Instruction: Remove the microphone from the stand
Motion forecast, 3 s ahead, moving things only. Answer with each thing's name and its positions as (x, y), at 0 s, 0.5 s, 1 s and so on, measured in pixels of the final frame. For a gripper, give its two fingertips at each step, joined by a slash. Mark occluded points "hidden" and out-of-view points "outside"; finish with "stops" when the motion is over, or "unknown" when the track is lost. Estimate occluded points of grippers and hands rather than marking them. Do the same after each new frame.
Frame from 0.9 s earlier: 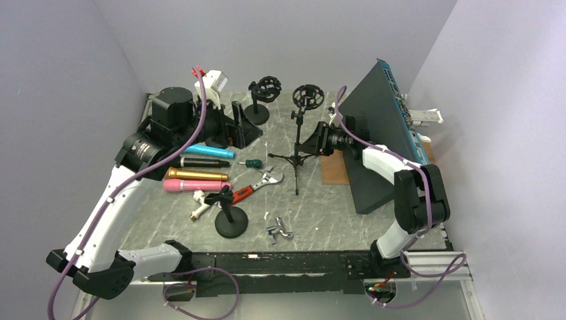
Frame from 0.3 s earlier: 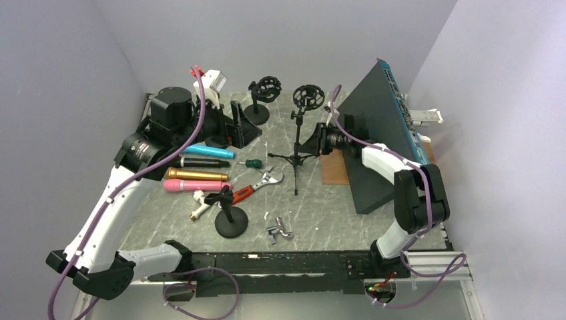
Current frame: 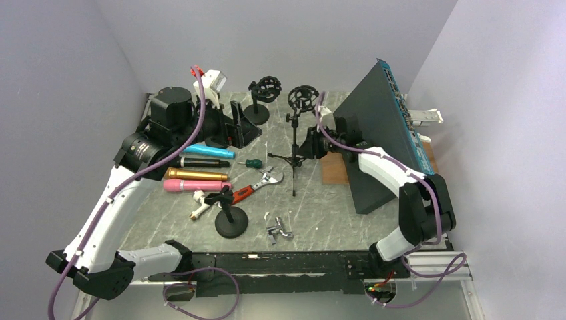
black tripod microphone stand with shock mount: (294, 141) (293, 142) (293, 142) (293, 147) (293, 152) stops
robot's left gripper: (238, 124)/(260, 131) (238, 124)/(261, 131) (241, 125)/(263, 131) (242, 125)/(264, 131) (242, 125)/(264, 131) (224, 112)/(250, 118) (133, 104)/(167, 104)
robot's right gripper: (297, 152)/(300, 151) (299, 158)/(308, 152) (302, 151)/(318, 143) (295, 103)/(314, 95) (294, 119)/(312, 112) (323, 104)/(351, 97) (393, 114)/(427, 120)

